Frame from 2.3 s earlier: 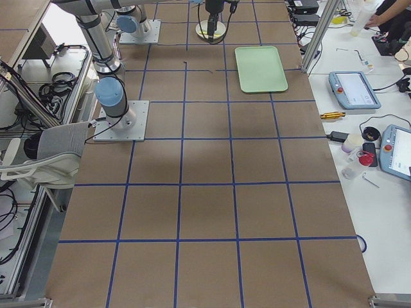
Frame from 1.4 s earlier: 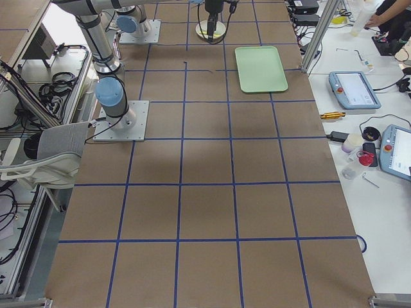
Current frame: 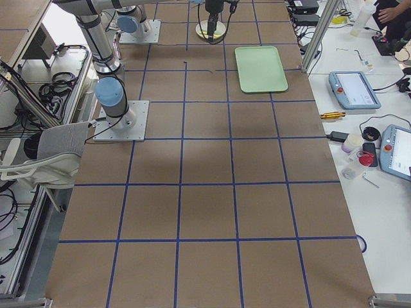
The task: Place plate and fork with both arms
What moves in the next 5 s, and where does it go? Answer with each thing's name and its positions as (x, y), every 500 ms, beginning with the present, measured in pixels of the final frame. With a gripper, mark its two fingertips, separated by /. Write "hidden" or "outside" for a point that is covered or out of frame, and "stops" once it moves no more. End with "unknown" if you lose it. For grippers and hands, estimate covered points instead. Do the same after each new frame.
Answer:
round white plate: (211, 30) (211, 30) (211, 30) (211, 30) (211, 30) (211, 30) (211, 30) (211, 31) (212, 33) (230, 40) (248, 48)
yellow fork: (210, 33) (210, 33) (210, 33) (210, 33) (210, 33) (210, 33) (210, 33) (211, 35) (211, 37) (229, 45) (247, 53)
pale green spoon: (207, 30) (207, 30) (207, 30) (207, 30) (207, 30) (207, 30) (207, 30) (208, 31) (209, 33) (227, 41) (245, 49)
robot's left gripper: outside outside/(219, 5) (216, 14)/(215, 21) (210, 23)/(209, 29) (210, 15)/(209, 21) (208, 12)/(207, 17) (208, 16)/(208, 19) (208, 19)/(208, 20) (214, 23)/(214, 23) (224, 28)/(224, 28) (240, 38)/(240, 38)

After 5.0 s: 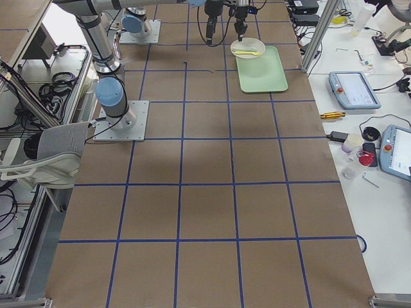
round white plate: (248, 48) (252, 55) (256, 61) (258, 65) stops
yellow fork: (247, 53) (251, 59) (256, 66) (258, 69) stops
pale green spoon: (245, 49) (248, 55) (252, 62) (254, 65) stops
robot's left gripper: (240, 38)/(240, 38) (249, 47)/(250, 47) (250, 51)/(250, 52) (249, 46)/(253, 49) (246, 28)/(251, 33) (233, 5)/(238, 12) outside/(220, 3) outside/(216, 2) outside/(216, 2) outside/(216, 4) outside/(215, 5)
robot's right gripper: (212, 33)/(209, 44) (212, 33)/(209, 44) (212, 33)/(209, 44) (212, 33)/(209, 44) (212, 33)/(209, 44) (213, 33)/(209, 43) (214, 32)/(210, 43) (218, 31)/(214, 43) (232, 39)/(230, 51) (245, 52)/(246, 64) (256, 59)/(257, 71)

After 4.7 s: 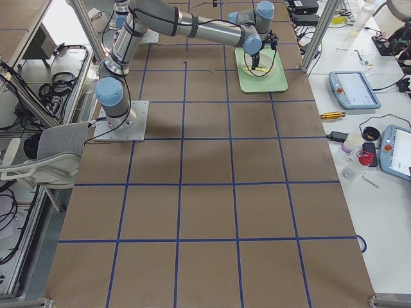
robot's right gripper: (251, 56)/(252, 68) (257, 58)/(258, 70) (255, 59)/(256, 69) (254, 63)/(255, 70) (253, 65)/(254, 71) (253, 66)/(253, 72) (251, 67)/(252, 72) (251, 66)/(251, 72) (251, 67)/(251, 71) (251, 67)/(251, 70) (254, 65)/(254, 68)

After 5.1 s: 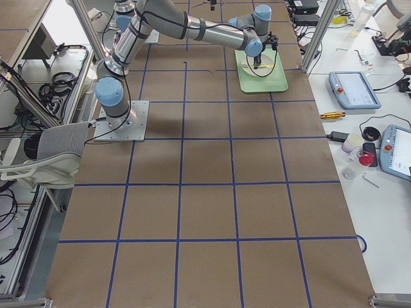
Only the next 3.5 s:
yellow fork: (261, 66) (261, 75) (261, 84) stops
robot's right gripper: (255, 67)/(256, 70) (255, 79)/(256, 82) (254, 81)/(255, 86) (247, 69)/(248, 80) (233, 54)/(233, 67) (216, 42)/(215, 54) (209, 39)/(207, 52) (207, 40)/(208, 52)

